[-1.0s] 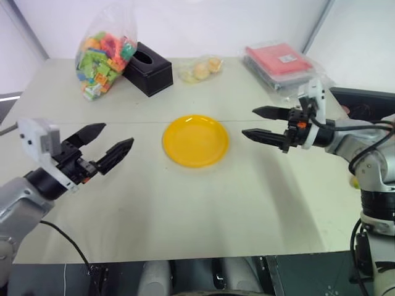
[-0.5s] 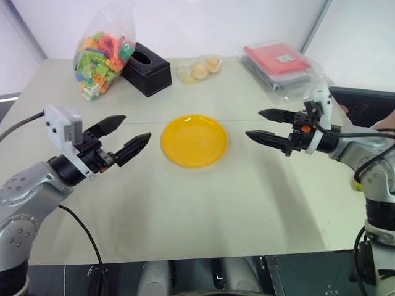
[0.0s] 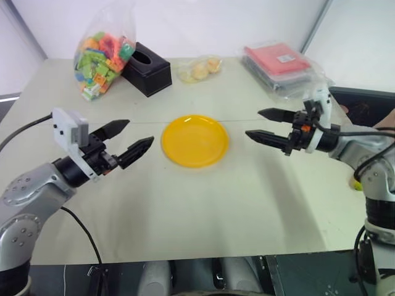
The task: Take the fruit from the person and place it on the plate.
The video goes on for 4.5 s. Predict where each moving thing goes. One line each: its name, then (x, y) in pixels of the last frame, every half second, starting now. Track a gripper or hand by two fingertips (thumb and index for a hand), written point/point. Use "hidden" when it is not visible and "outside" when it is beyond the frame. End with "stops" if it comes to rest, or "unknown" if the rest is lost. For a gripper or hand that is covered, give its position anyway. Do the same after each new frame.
yellow banana: (358, 162) (336, 131) (225, 46) (225, 53) (224, 49) (223, 46) (216, 58) (204, 117) (203, 135) (193, 144)
left gripper: (130, 120)/(154, 137) (126, 118)/(151, 134) (127, 111)/(151, 128) (128, 105)/(153, 123) (137, 104)/(162, 122) (137, 108)/(162, 126) (132, 110)/(157, 127) (115, 119)/(142, 133) (116, 120)/(143, 134) (118, 120)/(144, 136)
right gripper: (258, 112)/(245, 132) (254, 110)/(242, 131) (264, 112)/(250, 132) (255, 85)/(235, 88) (238, 60)/(219, 59) (220, 57)/(200, 56) (211, 72)/(199, 72) (199, 129)/(190, 132) (209, 133)/(199, 139) (241, 101)/(225, 118)
human hand on the left: outside (357, 125)/(330, 119) (227, 23)/(220, 26) (223, 28)/(218, 33) (221, 25)/(215, 30) (222, 21)/(215, 23) (230, 31)/(224, 31) (291, 91)/(283, 84) (341, 138)/(331, 128) (349, 126)/(339, 120)

